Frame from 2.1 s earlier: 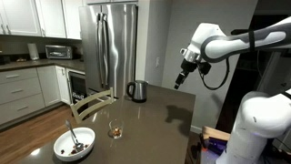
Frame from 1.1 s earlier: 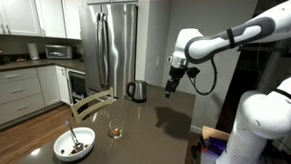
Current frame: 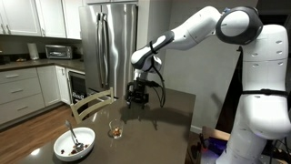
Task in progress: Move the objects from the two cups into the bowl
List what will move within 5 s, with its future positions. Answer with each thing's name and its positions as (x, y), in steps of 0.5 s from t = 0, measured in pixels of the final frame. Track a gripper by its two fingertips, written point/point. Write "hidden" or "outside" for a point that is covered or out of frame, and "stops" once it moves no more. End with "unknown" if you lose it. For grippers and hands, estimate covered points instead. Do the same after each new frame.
gripper: (142, 109)/(130, 109) (138, 110)/(125, 108) (144, 115)/(131, 111) (146, 119)/(134, 112) (132, 124)/(122, 115) (128, 132)/(118, 124) (128, 131)/(118, 123) (127, 131)/(117, 122) (124, 132)/(115, 124) (120, 131)/(110, 124) (117, 132)/(108, 126)

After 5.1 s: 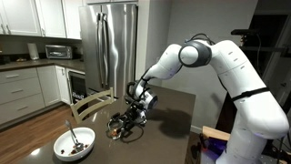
clear glass cup: (115, 130) (112, 127) (109, 125) (107, 120) (104, 116) (101, 112) (94, 113) (87, 113) (83, 114) stops
brown mixed nuts and dried fruit: (115, 133) (113, 131) (110, 128) (107, 123) (105, 118) (102, 114) (95, 114) (89, 114) (85, 114) stops
gripper: (117, 132)/(108, 126) (114, 132)/(105, 125) (110, 128)/(102, 121) (107, 125)/(98, 119) (105, 119)/(95, 112) (104, 119)/(94, 113) (98, 120)/(87, 113) (91, 120)/(80, 113) (86, 122)/(75, 114) (89, 122)/(76, 115) (89, 122)/(76, 115)

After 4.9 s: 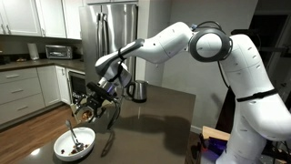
clear glass cup: (85, 115) (84, 117) (83, 119) (81, 120) (79, 121) (77, 122) (75, 119) (72, 113) (72, 114) (73, 120) (75, 123)
brown mixed nuts and dried fruit: (86, 115) (86, 116) (85, 118) (83, 119) (81, 120) (79, 121) (78, 118) (76, 113) (76, 113) (77, 120) (80, 124)
gripper: (89, 122)/(76, 115) (88, 124)/(76, 117) (87, 128)/(74, 121) (85, 128)/(72, 121) (83, 131)/(68, 126) (83, 126)/(68, 122) (82, 124)/(66, 121) (78, 117)/(62, 112) (78, 117)/(62, 113) (82, 124)/(66, 121) (86, 127)/(71, 125)

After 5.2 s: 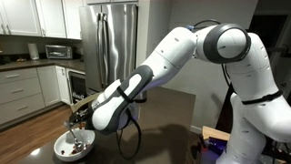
clear glass cup: (76, 124) (75, 122) (71, 116) (70, 111) (75, 112) (84, 112) (89, 111) (94, 110) (97, 112) (99, 111) (103, 109)
brown mixed nuts and dried fruit: (81, 125) (80, 133) (79, 148) stops
gripper: (86, 128)/(72, 126) (84, 124)/(68, 123) (78, 117)/(62, 116) (75, 119)/(58, 117) (82, 117)/(66, 112) (88, 120)/(74, 111) (91, 120)/(80, 110) (96, 119)/(88, 108) (96, 121)/(87, 110) (99, 121)/(90, 110) (102, 116)/(96, 106)

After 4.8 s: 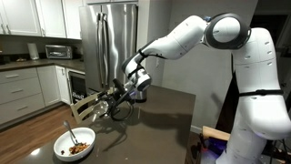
clear glass cup: (100, 108) (106, 109) (110, 114) (111, 117) stops
gripper: (100, 117)/(93, 106) (105, 118)/(100, 108) (107, 121)/(104, 111) (109, 124)/(106, 114) (109, 123)/(107, 114) (110, 123)/(108, 113) (112, 122)/(109, 112) (113, 121)/(110, 111) (111, 118)/(108, 107) (111, 118)/(105, 106) (106, 118)/(96, 104)

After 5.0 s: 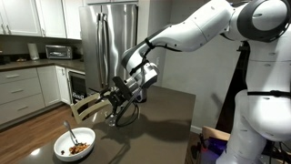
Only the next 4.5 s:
gripper: (106, 118)/(96, 104) (101, 125)/(87, 111) (97, 140)/(79, 128) (86, 150)/(69, 133) outside/(64, 150) outside/(58, 157) outside/(55, 158) outside/(55, 158) outside/(57, 158) outside/(58, 158)

